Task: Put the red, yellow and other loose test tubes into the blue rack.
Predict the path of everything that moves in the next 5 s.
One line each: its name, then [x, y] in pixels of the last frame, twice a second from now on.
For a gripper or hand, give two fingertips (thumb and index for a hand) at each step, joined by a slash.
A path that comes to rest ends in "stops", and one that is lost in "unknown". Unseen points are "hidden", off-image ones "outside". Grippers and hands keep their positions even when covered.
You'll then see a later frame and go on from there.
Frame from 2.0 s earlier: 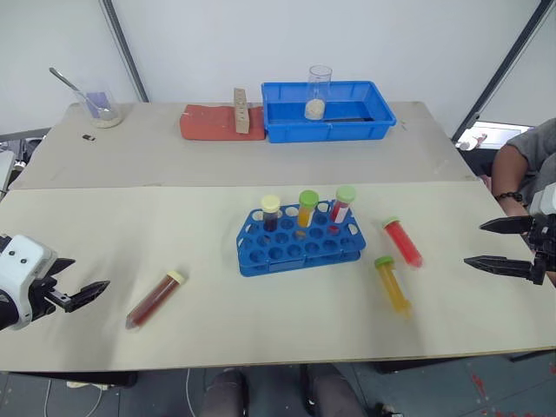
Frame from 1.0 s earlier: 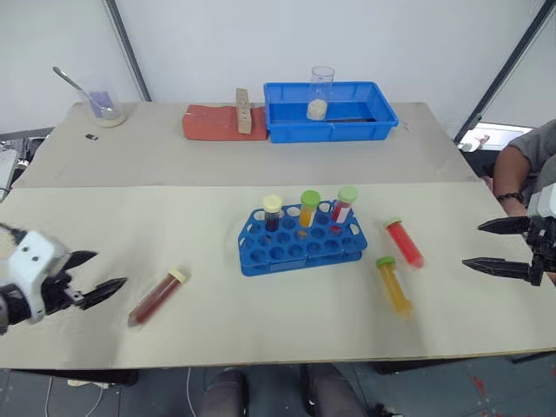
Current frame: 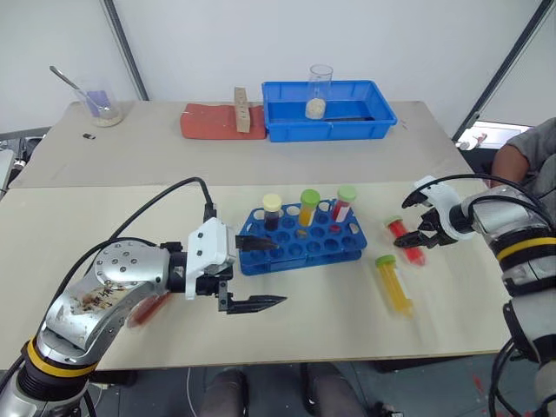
red test tube with green cap: [407, 242] [420, 233] [409, 221] [371, 217] [355, 217] [353, 218] [357, 225] [355, 235] stops
yellow test tube with green cap: [394, 286] [395, 286] [398, 286] [400, 287] [399, 287] [398, 287] [397, 286] [397, 286] [396, 286] [402, 285] [413, 283]
left gripper: [280, 246]/[288, 298] [285, 253]/[291, 305] [278, 244]/[284, 293] [271, 228]/[277, 277] [280, 234]/[284, 283] [278, 239]/[282, 287] [280, 239]/[285, 285] [282, 240]/[287, 287] [284, 251]/[286, 303] [294, 258]/[295, 311] [304, 259]/[304, 314]
right gripper: [414, 228]/[394, 243] [411, 224]/[400, 233] [403, 211]/[391, 220] [370, 202]/[355, 215] [356, 202]/[341, 211] [355, 205]/[339, 213] [361, 211]/[343, 218] [374, 228]/[341, 243] [407, 262]/[380, 271] [413, 257]/[388, 272] [400, 263]/[390, 274]

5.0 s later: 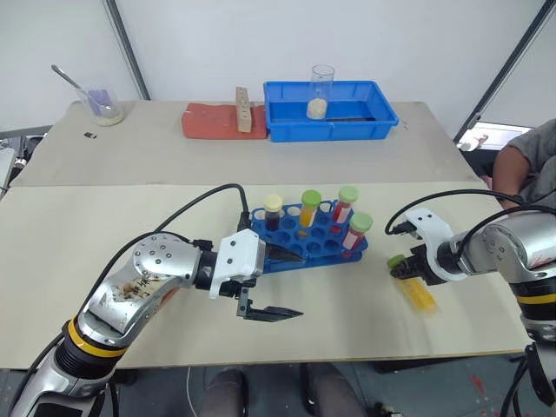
yellow test tube with green cap: [413, 283] [377, 260] [333, 230] [314, 221] [315, 229] [315, 237] [315, 227] [317, 223] [317, 218] [314, 221] [313, 228]
left gripper: [304, 259]/[304, 314] [286, 251]/[288, 302] [264, 240]/[268, 288] [255, 240]/[261, 286] [255, 244]/[260, 290] [256, 242]/[261, 289] [259, 240]/[264, 286] [261, 240]/[267, 286] [263, 240]/[268, 286] [263, 238]/[273, 281] [237, 234]/[250, 272]
right gripper: [400, 263]/[390, 274] [372, 238]/[358, 247] [337, 206]/[318, 215] [321, 199]/[301, 206] [321, 209]/[301, 216] [321, 218]/[301, 224] [323, 207]/[302, 212] [327, 202]/[307, 206] [327, 198]/[307, 202] [324, 202]/[304, 204] [329, 223]/[304, 240]

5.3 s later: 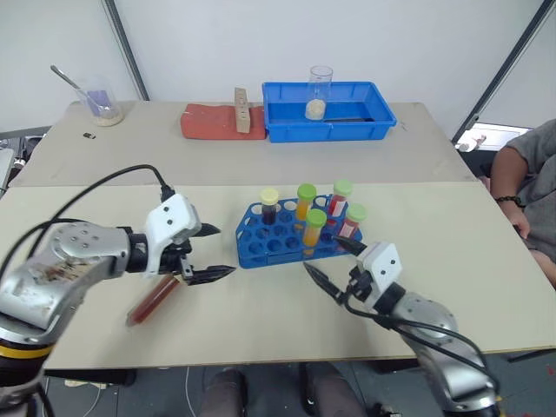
brown test tube with cream cap: [156, 297] [156, 297] [158, 296] [163, 292] [199, 260] [268, 209] [285, 217] [289, 224] [283, 233] [281, 237] [282, 237]
left gripper: [221, 231]/[236, 268] [165, 241]/[184, 269] [153, 272]/[174, 297] [159, 283]/[175, 301] [198, 253]/[208, 266] [271, 200]/[279, 213] [284, 210]/[296, 221] [286, 216]/[300, 226] [273, 218]/[294, 236] [226, 225]/[249, 253] [185, 232]/[208, 265]
right gripper: [333, 236]/[303, 262] [313, 256]/[301, 301] [298, 262]/[293, 312] [294, 265]/[290, 317] [308, 263]/[303, 312] [347, 245]/[336, 289] [360, 251]/[345, 292] [365, 251]/[348, 290] [369, 246]/[350, 283] [395, 238]/[377, 275] [418, 231]/[401, 270]
human hand: [529, 228]/[524, 239] [530, 230]/[525, 240] [532, 232]/[527, 243] [537, 236]/[532, 246] stops

